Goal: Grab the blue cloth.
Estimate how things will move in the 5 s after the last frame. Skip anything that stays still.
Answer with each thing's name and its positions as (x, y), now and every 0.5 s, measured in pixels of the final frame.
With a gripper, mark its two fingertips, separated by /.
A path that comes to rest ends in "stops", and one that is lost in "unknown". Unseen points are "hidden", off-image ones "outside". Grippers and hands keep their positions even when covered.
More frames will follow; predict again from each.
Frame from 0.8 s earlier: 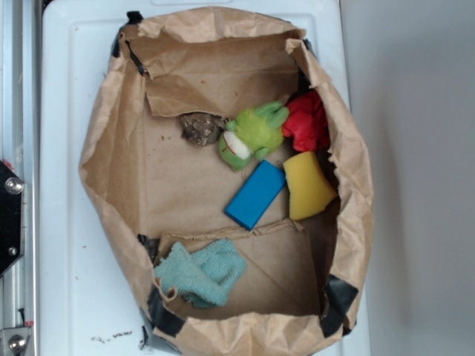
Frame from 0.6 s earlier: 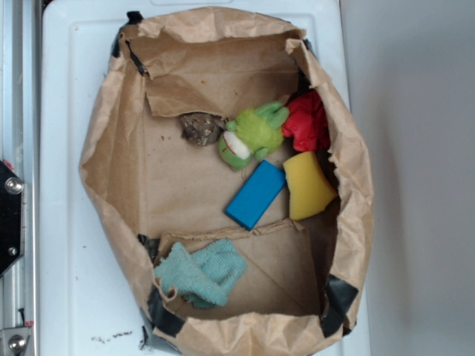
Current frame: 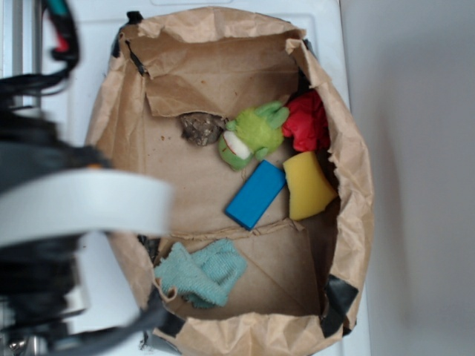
robot's right gripper: (85, 158)/(101, 267) (206, 141)/(219, 235) (248, 131)/(248, 212) (250, 173)/(239, 246) (253, 194)/(235, 265) (256, 209)/(230, 275) (287, 200)/(263, 258) (278, 213)/(248, 265) (244, 233)/(208, 287) (234, 245)/(197, 301) (226, 271)/(188, 329)

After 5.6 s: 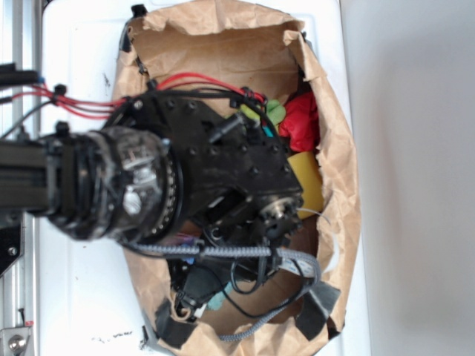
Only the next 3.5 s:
light blue cloth: (200, 273) (202, 273) (206, 271) (223, 243) (240, 215) (258, 187) (249, 185) (233, 189)
robot's right gripper: (224, 276)/(190, 327) (220, 286)/(203, 315) (225, 289)/(214, 306) (252, 251)/(245, 269) (280, 184)/(279, 203) (294, 143)/(297, 165) (267, 154)/(270, 178) (253, 155)/(254, 181)

